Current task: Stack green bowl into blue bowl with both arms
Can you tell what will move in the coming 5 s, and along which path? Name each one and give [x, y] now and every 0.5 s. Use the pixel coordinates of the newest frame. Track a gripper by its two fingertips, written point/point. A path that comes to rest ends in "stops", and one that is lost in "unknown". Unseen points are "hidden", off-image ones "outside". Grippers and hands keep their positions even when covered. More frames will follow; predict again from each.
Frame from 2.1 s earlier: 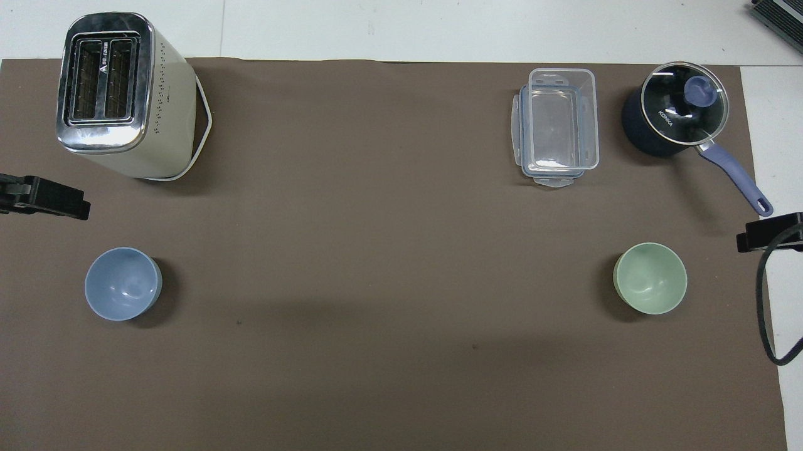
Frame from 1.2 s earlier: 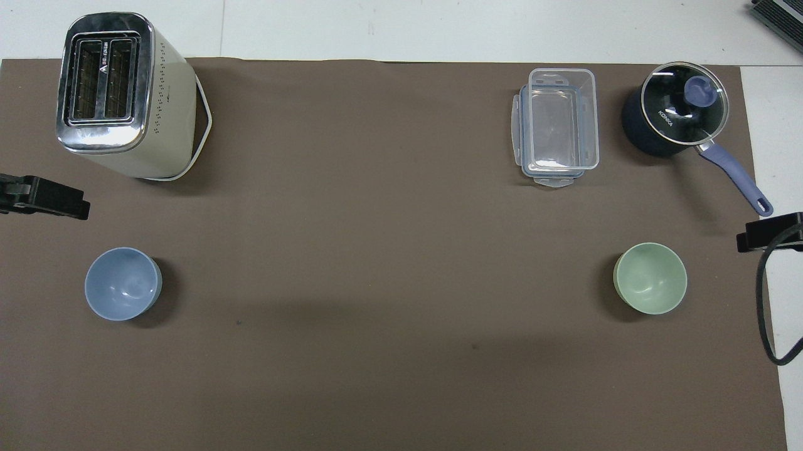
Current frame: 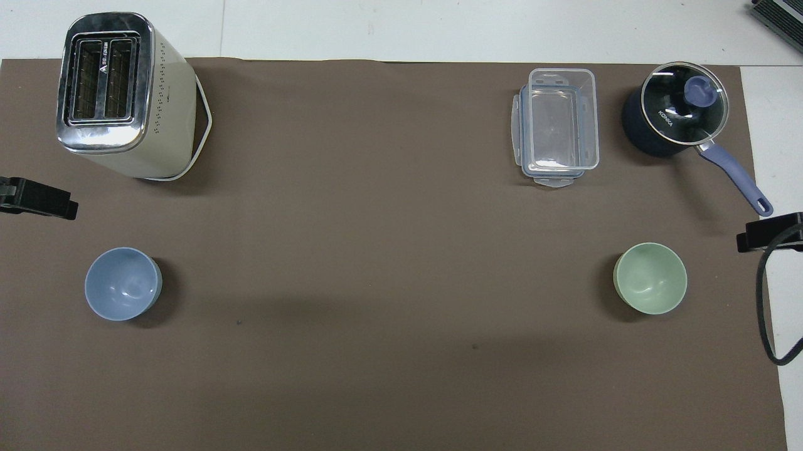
blue bowl: [123, 284] [123, 284] [123, 284] [123, 284] [123, 284] [123, 284] [123, 284] [123, 285] [123, 285] [137, 277] [200, 269]
robot's left gripper: [67, 209]/outside [49, 217]/outside [51, 241]/outside [74, 267]/[26, 261] [90, 284]/[46, 279] [96, 285]/[54, 281] [100, 285]/[61, 281] [92, 282]/[85, 281] [90, 279]/[89, 279] [105, 266]/[103, 265] [177, 261]/[175, 260]

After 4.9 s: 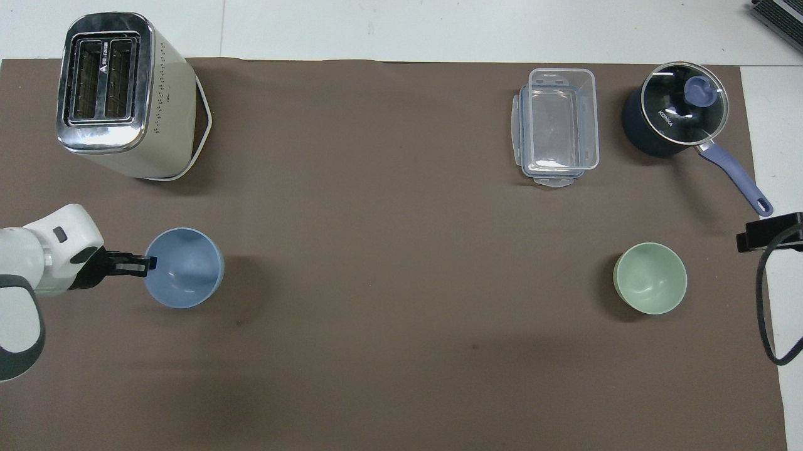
blue bowl: [184, 268] [282, 272] [353, 283] stops
robot's left gripper: [163, 260]/[162, 260] [255, 270]/[253, 270] [320, 281]/[319, 281] [327, 283]/[325, 283] [329, 281]/[320, 281] [319, 251]/[272, 250] [233, 236]/[178, 228] [128, 211]/[59, 199] [83, 193]/[7, 181] [88, 200]/[13, 188] [89, 213]/[14, 203]
robot's right gripper: outside/[745, 242] outside/[745, 242] outside/[745, 242] outside/[753, 242] outside/[756, 228] [767, 229]/[707, 233] [727, 241]/[679, 249] [710, 257]/[666, 265] [704, 266]/[662, 274] [682, 272]/[669, 274] [680, 266]/[677, 266]

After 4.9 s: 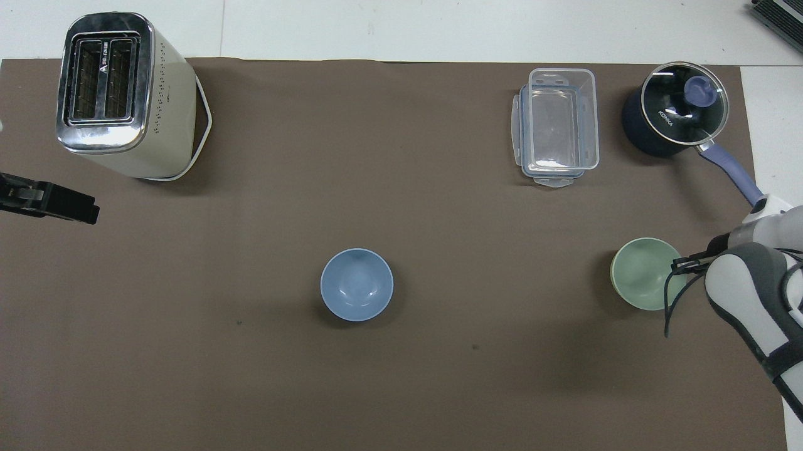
green bowl: [647, 273] [652, 257] [619, 247] [523, 235] [460, 239] [369, 262] [354, 270] [354, 277] stops
robot's right gripper: [678, 268]/[676, 268] [682, 250]/[680, 251] [637, 242]/[634, 242] [550, 236]/[547, 236] [464, 254]/[461, 253] [405, 269]/[402, 269] [391, 276]/[389, 276] stops

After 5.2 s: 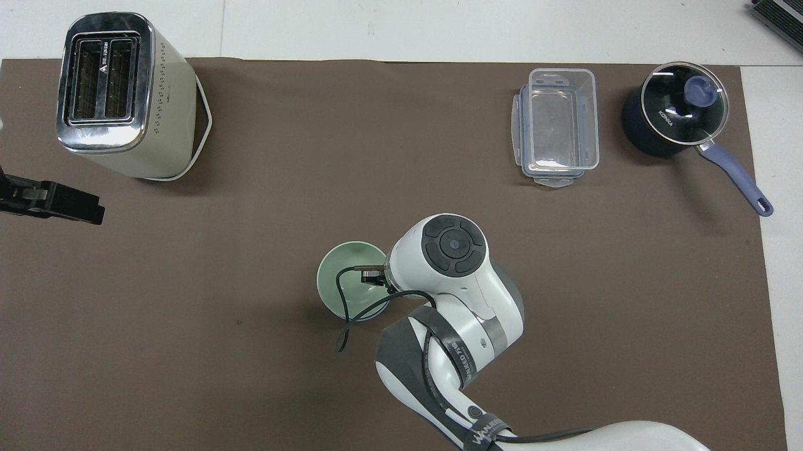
robot's right gripper: [391, 283]/[388, 283] [392, 287]/[390, 287] [397, 288]/[384, 287] [424, 266]/[381, 262] [513, 214]/[461, 203] [543, 205]/[489, 192] [582, 201]/[524, 187] [677, 208]/[612, 194] [782, 222]/[709, 211] outside/[745, 219] outside/[731, 228]

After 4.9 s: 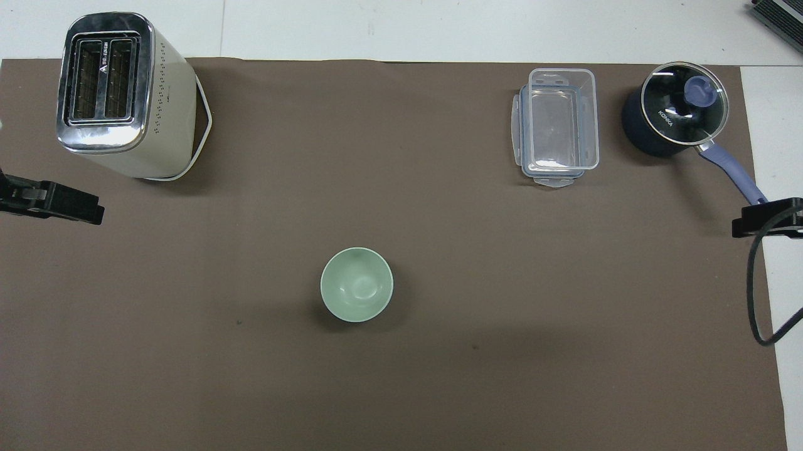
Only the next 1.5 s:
robot's left gripper: [94, 213]/[20, 206] [94, 213]/[20, 206] [93, 213]/[19, 205] [78, 211]/[3, 205]

